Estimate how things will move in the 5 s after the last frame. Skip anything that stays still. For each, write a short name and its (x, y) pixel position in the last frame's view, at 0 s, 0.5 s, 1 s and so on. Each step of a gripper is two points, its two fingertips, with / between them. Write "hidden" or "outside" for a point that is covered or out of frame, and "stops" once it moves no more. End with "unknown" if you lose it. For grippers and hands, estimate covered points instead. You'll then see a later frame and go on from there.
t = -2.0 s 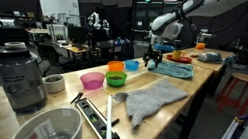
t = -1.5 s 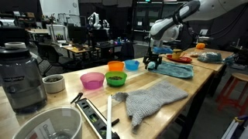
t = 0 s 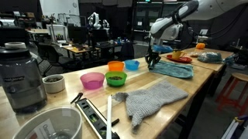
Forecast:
gripper: (152, 68)/(149, 68) (153, 68)/(148, 68) (156, 67)/(147, 67) (157, 67)/(148, 66) (158, 67)/(149, 66) (159, 68)/(151, 67) (157, 69)/(153, 68) (157, 69)/(152, 68) (154, 69)/(153, 69) (152, 69)/(152, 69) (148, 65)/(148, 65)

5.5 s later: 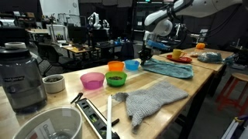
gripper: (143, 65)/(143, 65) (142, 67)/(139, 66) (148, 63)/(141, 63) (154, 57)/(146, 58) (157, 53)/(150, 57) (157, 53)/(151, 58) (158, 56)/(153, 61) stops

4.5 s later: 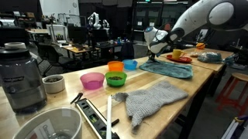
gripper: (158, 56)/(154, 61) (158, 56)/(154, 61) (158, 56)/(154, 60) (159, 54)/(155, 59) (160, 54)/(156, 58) (161, 54)/(156, 58) (161, 53)/(157, 57) stops

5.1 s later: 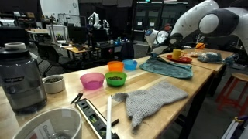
gripper: (162, 52)/(156, 56) (164, 54)/(158, 57) (164, 53)/(158, 55) (161, 54)/(153, 56) (165, 54)/(157, 56) (175, 55)/(168, 58) (183, 57)/(177, 62) (187, 60)/(181, 66) (186, 59)/(180, 65) (187, 60)/(181, 66) (188, 60)/(182, 66)

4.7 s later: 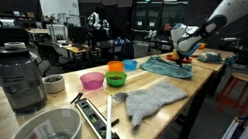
gripper: (187, 60)/(181, 66) (188, 60)/(182, 67) (188, 61)/(182, 68) (189, 61)/(182, 67) (189, 60)/(182, 66) (190, 58)/(183, 64) (191, 57)/(184, 64) (192, 57)/(184, 63) (192, 56)/(184, 62) (193, 56)/(185, 61) (186, 55)/(177, 59)

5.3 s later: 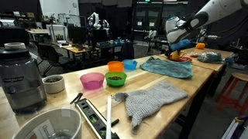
gripper: (179, 55)/(171, 58) (169, 57)/(161, 60) (164, 55)/(156, 57) (162, 54)/(155, 56) (162, 54)/(155, 56) (161, 54)/(153, 56) (158, 53)/(151, 55) (158, 53)/(152, 56) (158, 53)/(152, 57) (160, 51)/(154, 55) (161, 52)/(155, 56)

